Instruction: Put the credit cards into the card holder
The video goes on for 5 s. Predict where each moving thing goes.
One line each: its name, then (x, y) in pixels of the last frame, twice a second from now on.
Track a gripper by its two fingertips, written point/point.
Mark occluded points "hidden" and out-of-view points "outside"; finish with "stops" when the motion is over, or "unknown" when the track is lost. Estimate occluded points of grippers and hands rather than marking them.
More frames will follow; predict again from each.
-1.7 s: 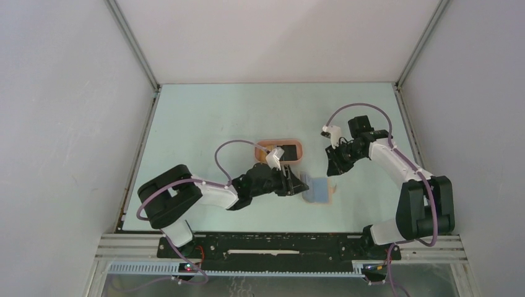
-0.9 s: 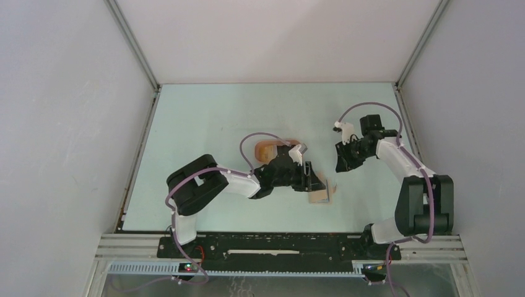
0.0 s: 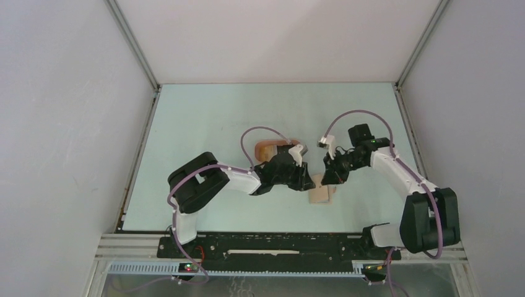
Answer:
robot's left gripper: (311, 185)/(314, 186) (309, 185)/(312, 187) (310, 183)/(313, 185) (312, 183)/(315, 185) (311, 186)/(314, 189) (311, 187)/(314, 190) (311, 187)/(314, 190) (311, 188)/(314, 190) (320, 182)/(323, 185) stops
robot's right gripper: (322, 182)/(322, 182) (325, 189)/(325, 189) (327, 182)/(328, 182) (336, 178)/(339, 175) (333, 184)/(338, 181) (337, 184)/(337, 184) (338, 185)/(340, 184) (339, 184)/(339, 184) (335, 179)/(335, 179) (330, 179)/(330, 179) (326, 181)/(326, 181)

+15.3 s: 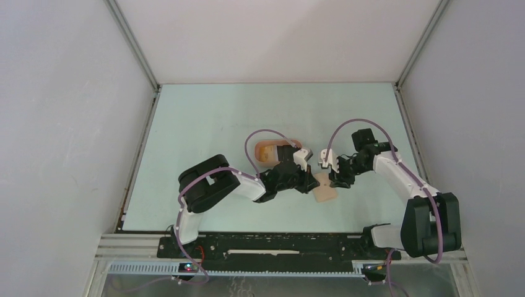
robot's right gripper: (330, 186)/(330, 177) (331, 184)/(332, 176) (332, 183)/(332, 181) (333, 181)/(333, 181) (328, 182)/(328, 182) (327, 182)/(327, 182) (326, 182)/(326, 182) stops

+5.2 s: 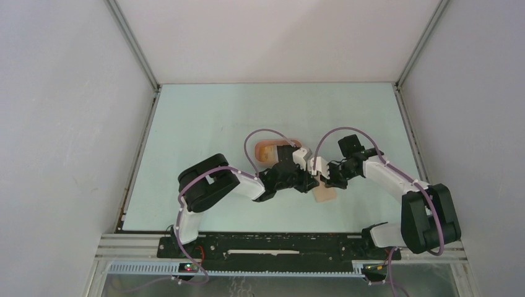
robot's left gripper: (319, 183)/(319, 183) (319, 184)/(319, 184) (319, 184)/(319, 184) (319, 184)/(319, 184) (318, 184)/(318, 184) (318, 184)/(318, 184) (316, 183)/(316, 183) (314, 182)/(314, 182) (306, 184)/(306, 184) (291, 175)/(294, 177) (253, 153)/(270, 166)
robot's right gripper: (325, 186)/(325, 186) (325, 186)/(325, 186) (326, 186)/(326, 186) (325, 185)/(325, 185) (324, 185)/(324, 185) (324, 186)/(324, 186) (324, 185)/(324, 185) (324, 185)/(324, 185) (323, 189)/(324, 183) (330, 178)/(335, 162) (343, 160)/(362, 145)

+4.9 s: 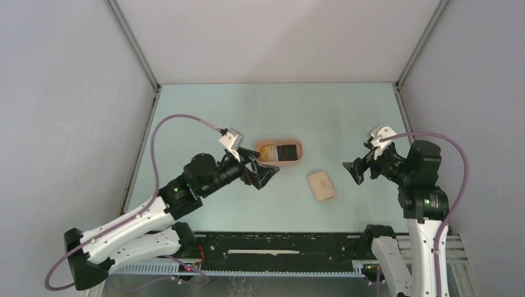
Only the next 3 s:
robot's left gripper: (261, 154)/(278, 167) (240, 157)/(258, 169) (245, 154)/(261, 168) (240, 156)/(257, 168) (233, 157)/(251, 169) (230, 158)/(248, 170) (228, 158)/(247, 169)
robot's right gripper: (343, 162)/(362, 145) (344, 156)/(366, 143) (344, 153)/(365, 141) (344, 152)/(365, 140) (347, 149)/(368, 138) stops

